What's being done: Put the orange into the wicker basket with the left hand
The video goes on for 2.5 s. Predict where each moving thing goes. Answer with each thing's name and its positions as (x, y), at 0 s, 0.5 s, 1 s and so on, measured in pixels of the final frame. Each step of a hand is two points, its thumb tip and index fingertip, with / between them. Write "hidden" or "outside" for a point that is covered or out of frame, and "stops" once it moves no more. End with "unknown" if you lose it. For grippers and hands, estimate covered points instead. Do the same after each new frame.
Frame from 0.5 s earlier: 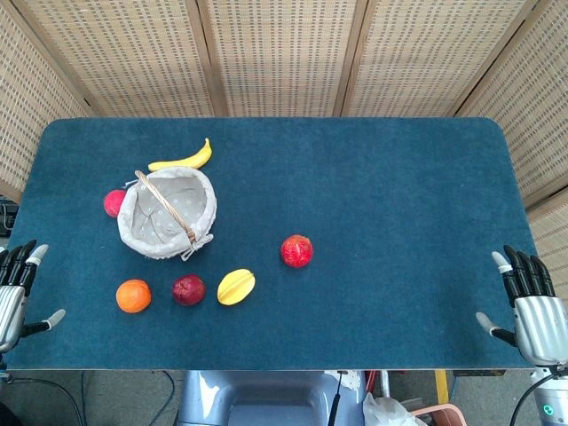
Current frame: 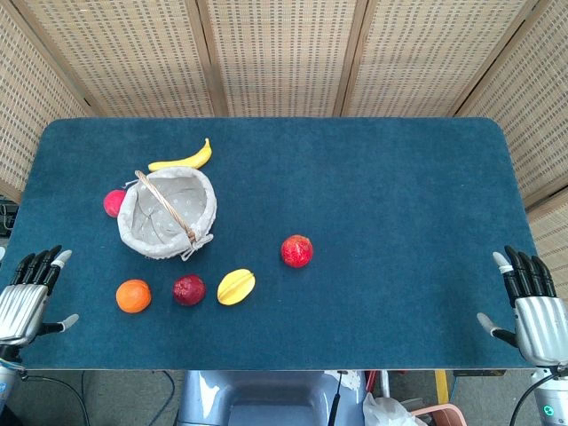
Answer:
orange: (133, 296) (133, 296) (130, 295) (120, 255) (137, 218) (163, 224)
left robot hand: (76, 317)/(70, 252) (113, 322)/(120, 262) (129, 314)/(135, 274) (121, 276)/(122, 234) (128, 238)/(124, 186) (136, 240)/(129, 175)
right robot hand: (479, 315)/(495, 254) (483, 315)/(500, 253) (485, 313)/(501, 251) (484, 312)/(501, 251) (485, 310)/(502, 248) (486, 310)/(505, 248)

